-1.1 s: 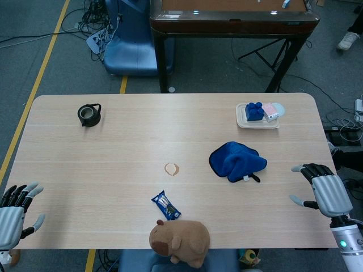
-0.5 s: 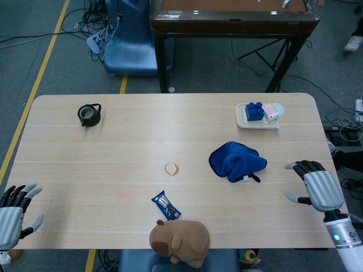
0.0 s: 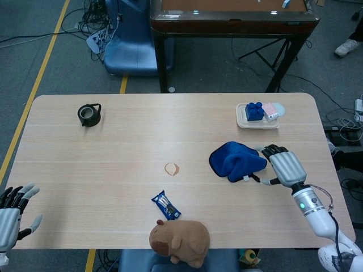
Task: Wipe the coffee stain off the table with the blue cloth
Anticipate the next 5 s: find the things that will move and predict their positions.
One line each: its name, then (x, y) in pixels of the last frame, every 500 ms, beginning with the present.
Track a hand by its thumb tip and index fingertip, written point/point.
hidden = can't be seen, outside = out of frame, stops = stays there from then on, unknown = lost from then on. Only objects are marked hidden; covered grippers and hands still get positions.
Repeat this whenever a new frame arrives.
blue cloth: (237, 162) (237, 162) (236, 162) (215, 154) (182, 156) (168, 164) (167, 168) (176, 162) (173, 167) (170, 171) (180, 160)
left robot hand: (41, 216)/(39, 189) (37, 217)/(35, 190) (34, 218)/(32, 190) (31, 218)/(28, 191) (28, 219)/(25, 192) stops
right robot hand: (260, 180)/(255, 148) (249, 172)/(244, 143) (243, 167)/(238, 148) (219, 157)/(215, 144) (183, 158)/(178, 146) (169, 167)/(163, 155) (171, 173)/(164, 161) (182, 167)/(175, 155) (174, 176)/(167, 164) (175, 176)/(168, 164) (189, 164)/(182, 151)

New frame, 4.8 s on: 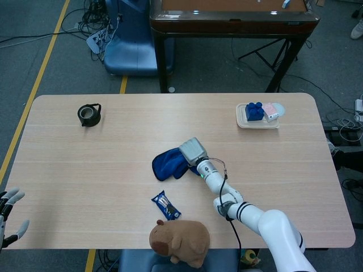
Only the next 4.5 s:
blue cloth: (176, 163) (187, 155) (172, 169) (170, 174) (193, 168) (233, 156) (254, 158) (255, 164) (259, 167) (259, 167)
left robot hand: (28, 220)/(24, 193) (28, 220)/(24, 193) (27, 220)/(24, 194) (28, 221)/(25, 194) (30, 221)/(27, 194) (31, 221)/(28, 193) (33, 220)/(31, 193) (35, 218)/(32, 191) (36, 217)/(34, 190) (39, 215)/(37, 188)
right robot hand: (188, 164)/(180, 152) (191, 162)/(184, 150) (171, 179)/(164, 167) (180, 183)/(172, 171) (208, 170)/(201, 158) (242, 155)/(235, 142) (264, 159)/(258, 144) (267, 162)/(263, 125) (281, 169)/(279, 131) (300, 184)/(303, 144)

